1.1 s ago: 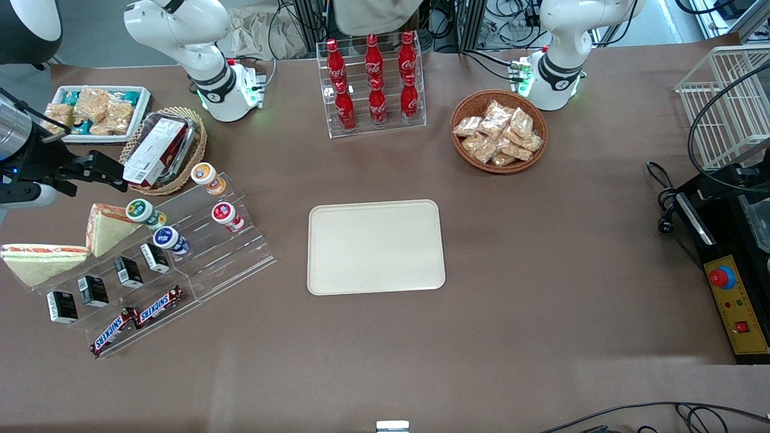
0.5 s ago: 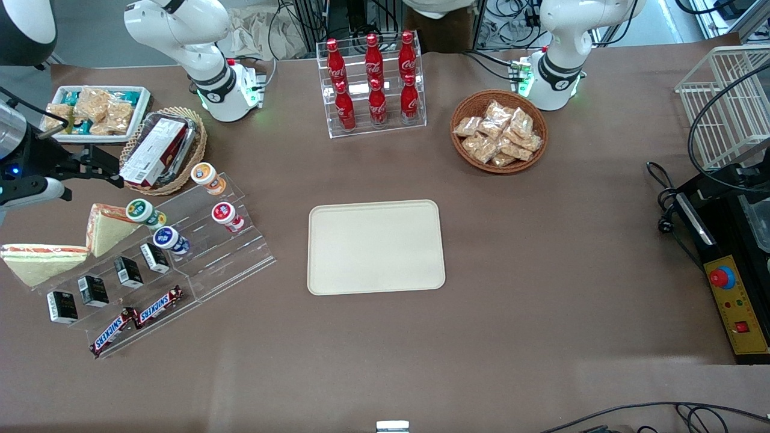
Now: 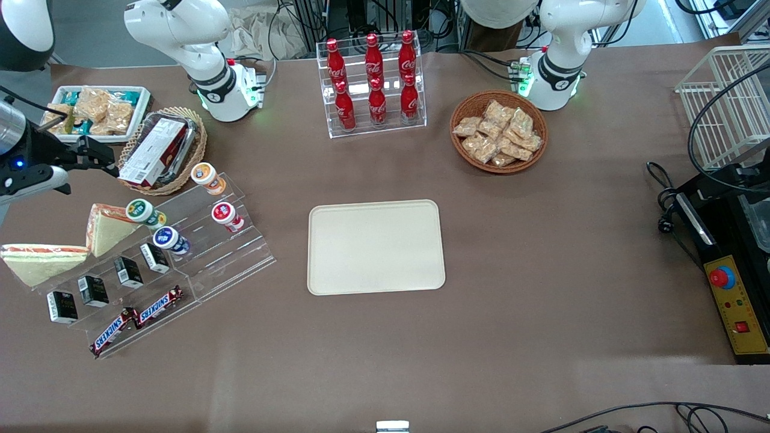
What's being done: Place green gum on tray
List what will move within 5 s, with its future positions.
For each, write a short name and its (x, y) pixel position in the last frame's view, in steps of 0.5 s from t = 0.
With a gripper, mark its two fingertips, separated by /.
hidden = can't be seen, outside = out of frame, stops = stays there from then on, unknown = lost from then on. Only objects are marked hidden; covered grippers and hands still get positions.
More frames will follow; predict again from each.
green-lidded gum bottle: (146, 213) (146, 213) (146, 213) (146, 213) (146, 213) (136, 211) (125, 209) (161, 194) (221, 176) (284, 199) (322, 215)
gripper: (73, 189)/(117, 174) (102, 201)/(141, 187) (113, 211)/(150, 198) (124, 216)/(158, 203) (125, 219)/(159, 206) (134, 218)/(155, 210) (120, 216)/(142, 208) (97, 191)/(124, 182) (207, 169)/(233, 166) (293, 194)/(316, 195) (312, 213)/(331, 215)

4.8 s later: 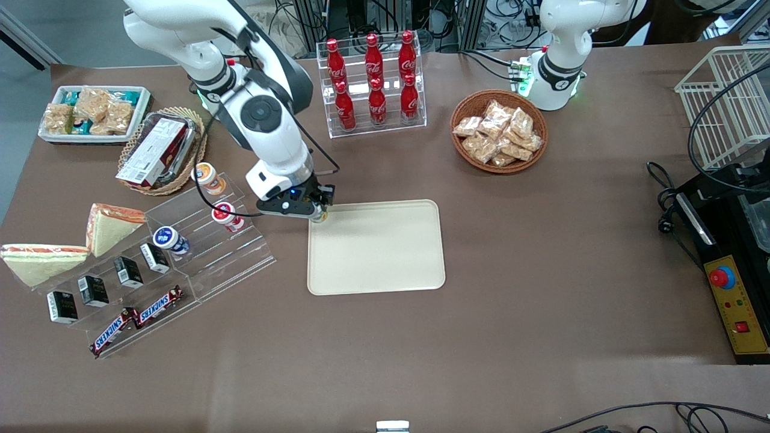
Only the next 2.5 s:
green-lidded gum bottle: (316, 210) (328, 220) stops
gripper: (304, 207)/(325, 209) (319, 218)/(338, 221) (314, 223)/(341, 227) (309, 225)/(340, 230) (289, 191)/(328, 195) (154, 191)/(202, 184)

